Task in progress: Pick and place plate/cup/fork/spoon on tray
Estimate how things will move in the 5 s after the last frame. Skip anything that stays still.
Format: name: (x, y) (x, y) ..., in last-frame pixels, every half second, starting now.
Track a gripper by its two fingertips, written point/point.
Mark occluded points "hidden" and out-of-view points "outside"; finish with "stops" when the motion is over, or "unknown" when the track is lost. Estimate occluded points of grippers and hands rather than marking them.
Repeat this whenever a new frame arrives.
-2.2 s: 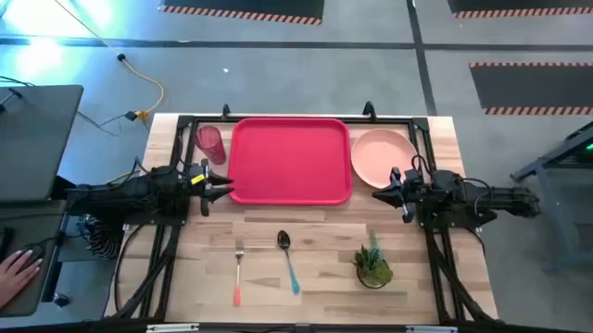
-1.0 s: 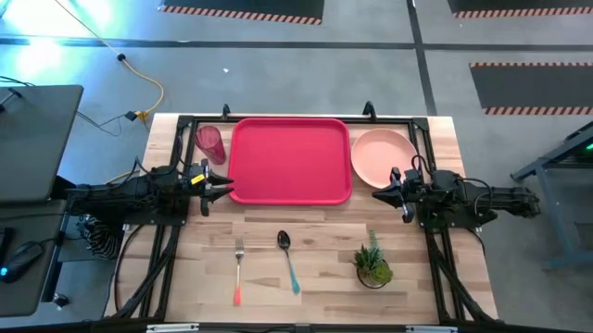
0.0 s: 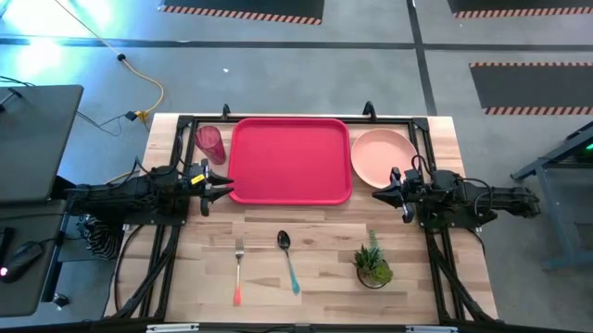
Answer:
robot's left gripper: (234, 183)/(234, 189) (234, 180)/(234, 185) (231, 168)/(231, 170) (225, 158)/(224, 160) (221, 152)/(220, 157) (210, 133)/(213, 140) (203, 124)/(211, 128) (210, 125)/(218, 129) (214, 131)/(224, 133) (216, 137)/(226, 140) (217, 140)/(227, 142)
robot's right gripper: (372, 195)/(372, 195) (372, 195)/(372, 195) (372, 195)/(372, 195) (372, 195)/(372, 195) (372, 195)/(372, 194) (374, 175)/(374, 175) (377, 170)/(377, 170) stops

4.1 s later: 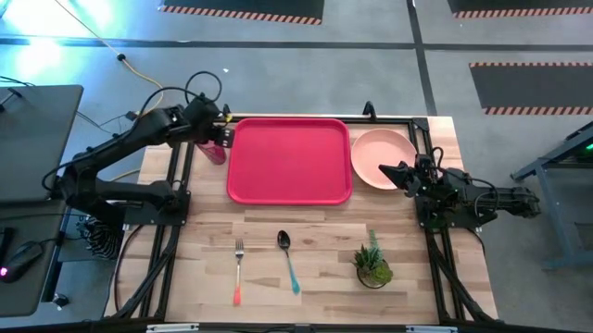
translucent pink cup: (210, 145) (210, 145) (210, 145) (211, 142) (213, 127) (225, 115) (246, 112) (248, 127) (249, 134) stops
robot's left gripper: (214, 132)/(224, 134) (217, 138)/(227, 141) (218, 140)/(226, 143) (219, 141)/(219, 141) (221, 138)/(221, 138) (239, 110)/(240, 110) (247, 115)/(247, 115) (255, 133)/(255, 133) (256, 135)/(256, 135) (256, 135)/(257, 137) (255, 128)/(256, 131)

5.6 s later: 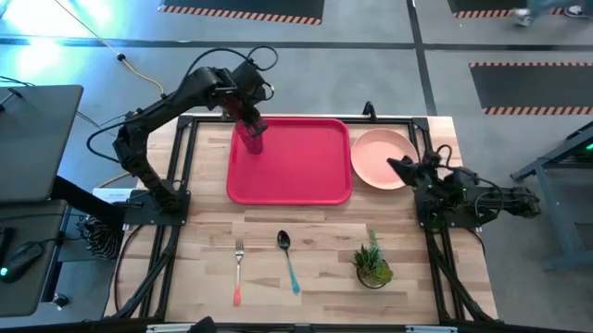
peach round plate: (385, 159) (385, 159) (385, 159) (385, 159) (385, 159) (385, 159) (385, 159) (385, 160) (388, 160) (386, 148) (373, 117)
robot's left gripper: (253, 118)/(255, 120) (253, 129)/(255, 132) (257, 147)/(259, 150) (249, 161)/(251, 163) (248, 170)/(250, 172) stops
robot's right gripper: (389, 159)/(389, 159) (405, 145)/(404, 142) (388, 158)/(391, 154) (374, 187)/(378, 183) (369, 190)/(373, 185) (367, 188)/(371, 183) (368, 189)/(372, 184) (371, 188)/(372, 188) (370, 187)/(370, 187) (366, 169)/(367, 169) (359, 138)/(359, 138)

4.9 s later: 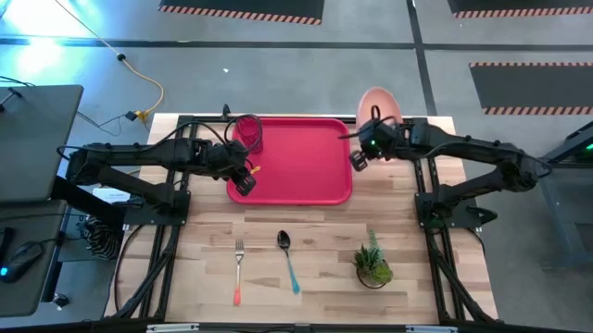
peach round plate: (379, 124) (350, 89) (328, 115) (307, 142) (293, 159) (291, 161) (289, 163) stops
robot's left gripper: (248, 170)/(250, 172) (247, 170)/(250, 172) (244, 166)/(246, 168) (243, 165)/(246, 167) (243, 165)/(246, 167) (243, 165)/(246, 167) (243, 165)/(246, 167) (243, 165)/(246, 167) (243, 165)/(246, 167) (243, 164)/(245, 166) (235, 138)/(238, 140)
robot's right gripper: (360, 144)/(360, 144) (340, 125)/(340, 125) (321, 159)/(321, 159) (315, 181)/(315, 181) (311, 185)/(311, 185) (312, 187)/(312, 187) (309, 188)/(309, 188) (308, 188)/(308, 188) (308, 190)/(308, 188) (306, 189)/(305, 185) (293, 173)/(294, 169)

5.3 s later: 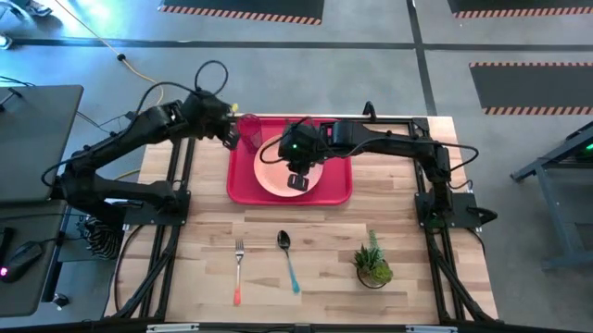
translucent pink cup: (249, 134) (249, 134) (249, 134) (249, 134) (248, 133) (246, 130) (244, 126) stops
robot's left gripper: (230, 123)/(233, 125) (231, 111)/(236, 114) (234, 116)/(239, 120) (236, 120)/(241, 124) (238, 119)/(239, 119) (235, 115)/(235, 115) (232, 111)/(233, 111) (232, 111)/(234, 112) (231, 110)/(235, 113) stops
robot's right gripper: (287, 166)/(288, 161) (287, 164)/(289, 159) (287, 164)/(289, 159) (287, 164)/(289, 159) (287, 164)/(289, 159) (287, 163)/(289, 159) (287, 163)/(289, 159) (287, 163)/(289, 159) (287, 163)/(289, 159) (287, 163)/(289, 159) (301, 170)/(304, 165)

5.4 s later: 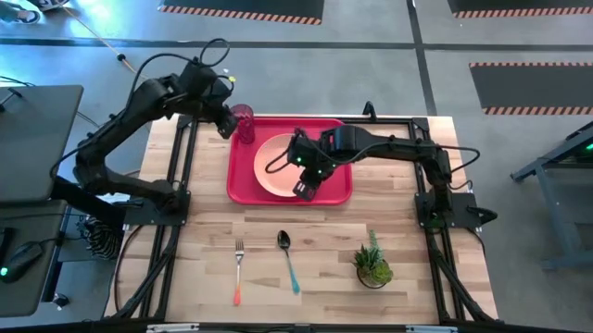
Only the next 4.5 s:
robot's left gripper: (233, 116)/(236, 120) (229, 140)/(232, 144) (228, 143)/(231, 147) (228, 142)/(231, 146) (227, 140)/(230, 144) (227, 140)/(230, 143) (227, 140)/(230, 143) (230, 131)/(233, 135) stops
robot's right gripper: (306, 182)/(308, 178) (307, 204)/(309, 200) (318, 195)/(320, 191) (320, 175)/(322, 171) (335, 172)/(337, 168) (331, 159)/(333, 156) (320, 136)/(325, 132) (312, 139)/(316, 134) (311, 151)/(315, 146) (313, 152)/(314, 150)

